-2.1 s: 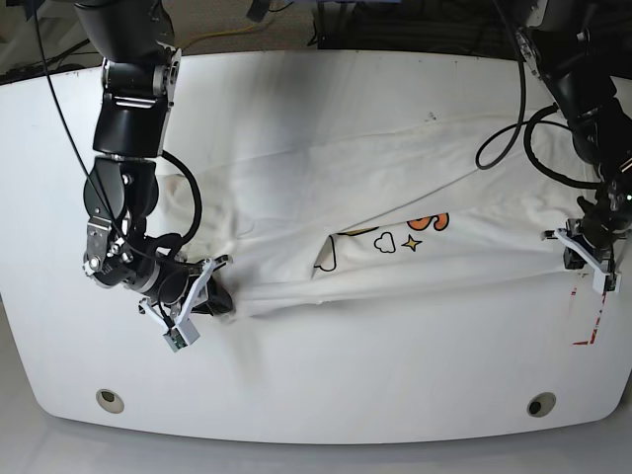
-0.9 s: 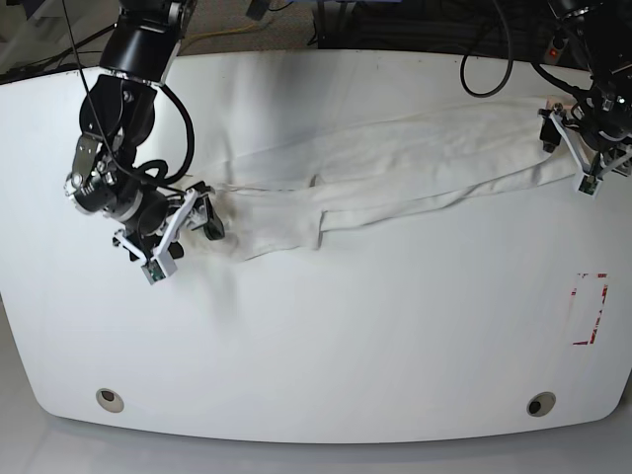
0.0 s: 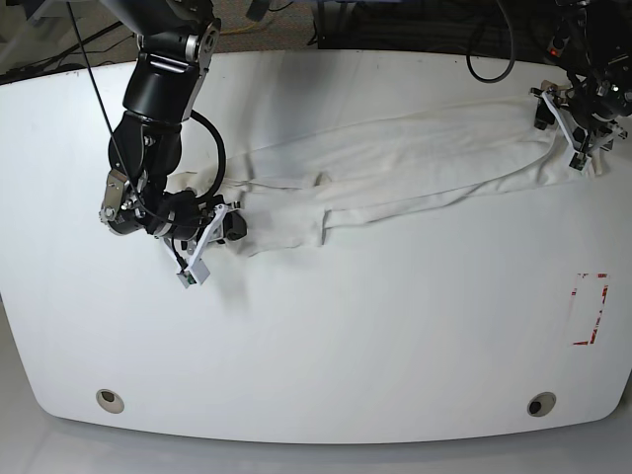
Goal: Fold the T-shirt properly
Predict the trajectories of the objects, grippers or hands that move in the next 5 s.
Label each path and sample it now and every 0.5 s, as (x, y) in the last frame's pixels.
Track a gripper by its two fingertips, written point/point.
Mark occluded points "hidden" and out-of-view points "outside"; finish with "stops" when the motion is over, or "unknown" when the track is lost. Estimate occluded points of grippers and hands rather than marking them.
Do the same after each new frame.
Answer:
white T-shirt: (380, 174) (375, 173) (366, 161) (368, 163) (369, 173) (368, 179) (369, 171) stops
robot's left gripper: (572, 147)/(540, 134) (565, 155)/(537, 143) (567, 156)/(539, 144) (583, 174)/(554, 164) (582, 174)/(553, 163) (621, 192)/(592, 186) (617, 178)/(588, 170) (578, 138)/(550, 125) (550, 133)/(525, 116) (589, 140)/(563, 127) (585, 129)/(555, 128)
robot's right gripper: (241, 233)/(229, 235) (228, 216)/(226, 217) (208, 183)/(190, 187) (237, 175)/(208, 190) (235, 185)/(209, 192) (219, 195)/(192, 202) (219, 195)/(192, 203) (223, 197)/(196, 204) stops

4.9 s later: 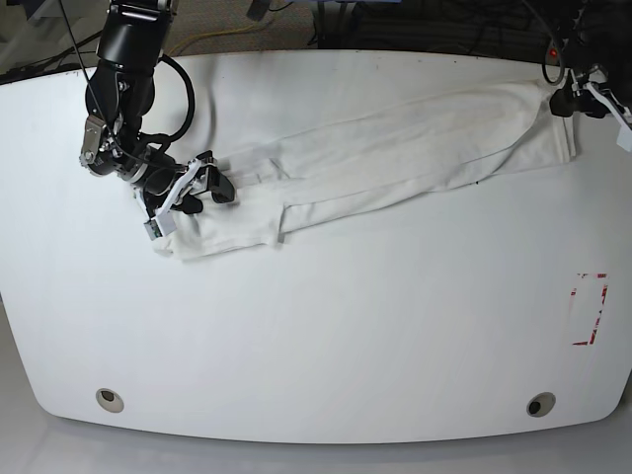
robot's left gripper: (589, 123)/(559, 121) (565, 124)/(534, 122) (541, 129)/(536, 130) (577, 144)/(573, 144) (575, 173)/(570, 171) (573, 144)/(565, 142) (608, 139)/(576, 137) (602, 122)/(572, 125) (586, 116)/(556, 119) (561, 127)/(535, 130) (548, 122)/(545, 122)
robot's right gripper: (226, 197)/(199, 203) (226, 197)/(199, 203) (227, 197)/(200, 203) (230, 197)/(203, 203) (236, 198)/(209, 204) stops

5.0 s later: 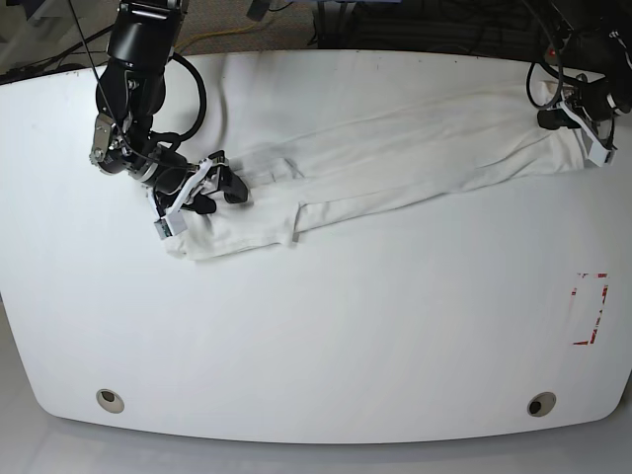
white T-shirt: (374, 169) (369, 181) (339, 184) (330, 185) (329, 184) (330, 183) (331, 183) (332, 183) (330, 184) (324, 188) (318, 191)
robot's left gripper: (548, 122)/(545, 122) (543, 167)/(539, 165) (433, 179)/(430, 176) (393, 181)/(389, 177) (369, 192)/(345, 167) (422, 198)/(396, 174) (466, 168)/(441, 147) (470, 173)/(463, 169) (466, 164)/(461, 162) (462, 178)/(455, 174) (443, 197)/(437, 194)
robot's right gripper: (239, 197)/(212, 203) (239, 195)/(212, 201) (240, 194)/(213, 200) (245, 195)/(218, 200) (245, 195)/(218, 200) (248, 196)/(222, 201) (203, 233)/(176, 236) (177, 226)/(147, 219) (211, 221)/(187, 215) (202, 217)/(199, 217) (202, 217)/(198, 217)

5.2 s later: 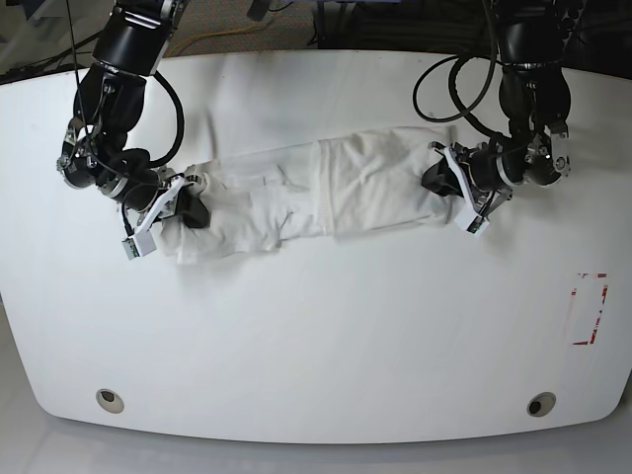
white T-shirt: (316, 193) (318, 200) (334, 201) (333, 203) (327, 201) (325, 203) (324, 208) (318, 215) (313, 221) (326, 220) (372, 210)
robot's left gripper: (431, 194)/(425, 190) (409, 198)/(403, 195) (386, 193)/(380, 190) (385, 192)/(379, 189) (384, 194)/(379, 192) (440, 225)/(434, 222) (497, 222)/(491, 218) (391, 206)/(386, 200) (324, 163)/(320, 156) (394, 210)/(389, 204) (435, 242)/(428, 236)
robot's right gripper: (202, 223)/(198, 224) (252, 219)/(248, 221) (308, 221)/(304, 224) (346, 212)/(332, 222) (381, 201)/(345, 227) (371, 195)/(335, 226) (378, 212)/(345, 232) (303, 282)/(266, 298) (261, 300)/(239, 308) (253, 264)/(238, 270) (306, 206)/(291, 218)

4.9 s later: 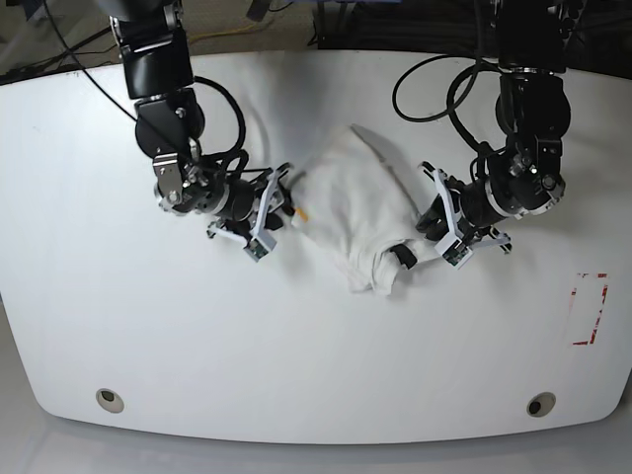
white T-shirt: (359, 209) (410, 212) (424, 208) (478, 203) (600, 172) (623, 166) stops
robot's left gripper: (425, 241)/(419, 235) (436, 253)/(406, 235) (422, 223)/(392, 210) (493, 211)/(463, 203) outside/(615, 180) outside/(628, 227) (528, 242)/(495, 233) (480, 123)/(443, 116) (477, 18)/(441, 11) outside outside
robot's right gripper: (291, 215)/(276, 226) (380, 161)/(366, 175) (331, 188)/(315, 199) (298, 204)/(282, 215) (299, 207)/(283, 219) (295, 211)/(279, 223) (243, 244)/(225, 255) (206, 157)/(187, 164) (206, 46)/(187, 51) outside outside

